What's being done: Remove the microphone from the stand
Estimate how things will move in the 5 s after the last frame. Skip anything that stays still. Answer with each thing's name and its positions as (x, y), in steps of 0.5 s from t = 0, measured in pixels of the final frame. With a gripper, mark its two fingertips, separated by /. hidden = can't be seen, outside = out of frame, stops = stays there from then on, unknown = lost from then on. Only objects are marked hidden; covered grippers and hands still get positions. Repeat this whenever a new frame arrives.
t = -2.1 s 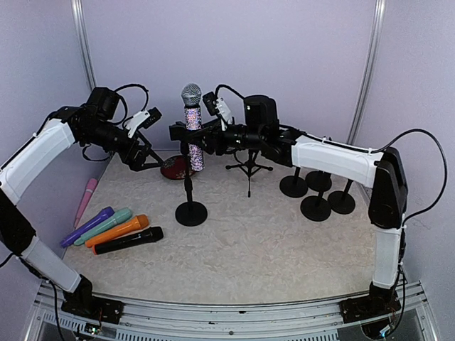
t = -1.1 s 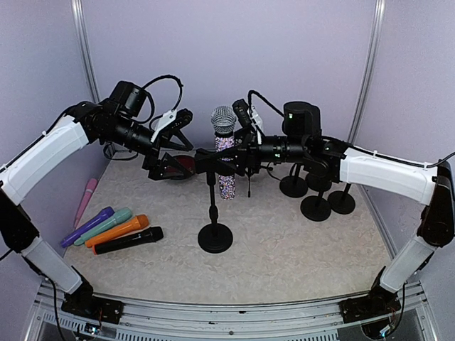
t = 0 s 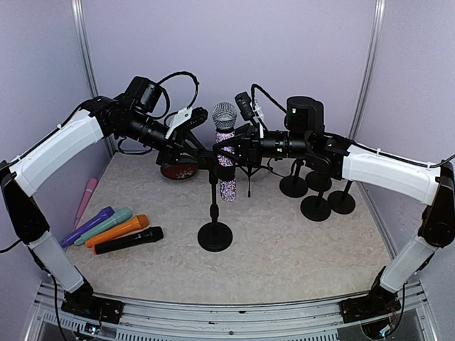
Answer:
glittery microphone with silver head: (226, 150) (236, 110) (259, 92) (223, 119) (185, 139) (167, 183) (146, 232) (133, 250) stops
black round-base stand with wide clamp: (215, 203) (219, 198) (220, 192) (220, 192) (220, 192) (220, 192) (220, 192) (220, 192) (220, 192) (220, 187) (208, 165)
robot's left gripper: (205, 155)/(205, 162) (210, 151)/(209, 159) (211, 139)/(211, 165) (194, 123)/(193, 154) (189, 144)/(187, 162) (165, 185)/(165, 195) (136, 244)/(136, 255) (124, 247)/(125, 261) (132, 215)/(136, 239) (139, 216)/(141, 240) (166, 198)/(165, 225)
robot's right gripper: (214, 148)/(218, 141) (223, 108)/(228, 100) (250, 82)/(256, 75) (206, 117)/(212, 108) (173, 134)/(180, 126) (189, 126)/(209, 108) (248, 150)/(265, 141) (240, 198)/(256, 188) (216, 211)/(230, 200) (214, 200)/(219, 197) (203, 185)/(208, 183)

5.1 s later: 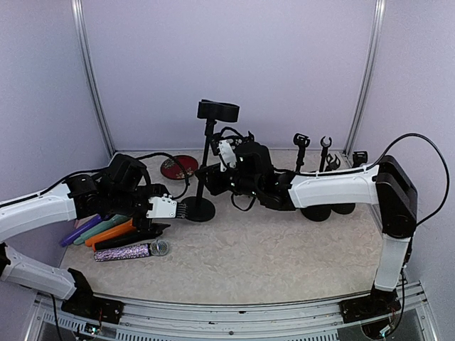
black round-base stand with wide clamp: (206, 161) (201, 153) (203, 140) (203, 125) (199, 121) (191, 127) (185, 135) (194, 150) (221, 170) (223, 176) (226, 178)
robot's left gripper: (170, 198)/(168, 224) (173, 194)/(171, 208) (175, 188)/(175, 193) (177, 182)/(177, 188) (179, 176)/(180, 182) (172, 167)/(174, 172) (173, 171)/(174, 176) (172, 170)/(175, 191) (154, 150)/(162, 184) (138, 155)/(155, 177) (126, 158)/(146, 172)
robot's right gripper: (197, 173)/(202, 172) (188, 164)/(192, 164) (191, 152)/(195, 151) (189, 141)/(190, 138) (194, 141)/(193, 129) (189, 130)/(208, 122) (173, 138)/(189, 131) (177, 146)/(184, 142) (215, 167)/(221, 164) (215, 171)/(221, 168) (220, 180)/(245, 169)

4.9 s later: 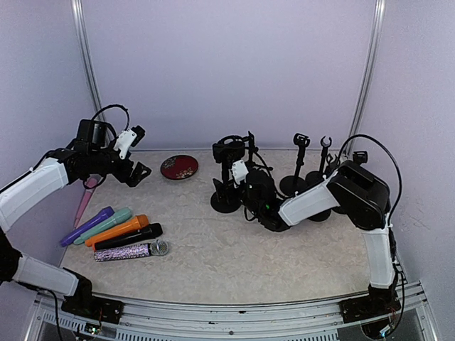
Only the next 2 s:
robot's left gripper: (129, 156)/(149, 172) (120, 182)/(141, 192) (113, 179)/(135, 183) (109, 185)/(131, 188) (107, 182)/(129, 185)
robot's right gripper: (215, 180)/(240, 170) (258, 165)/(287, 160) (324, 178)/(354, 178) (345, 183)/(372, 184) (339, 186)/(364, 183)

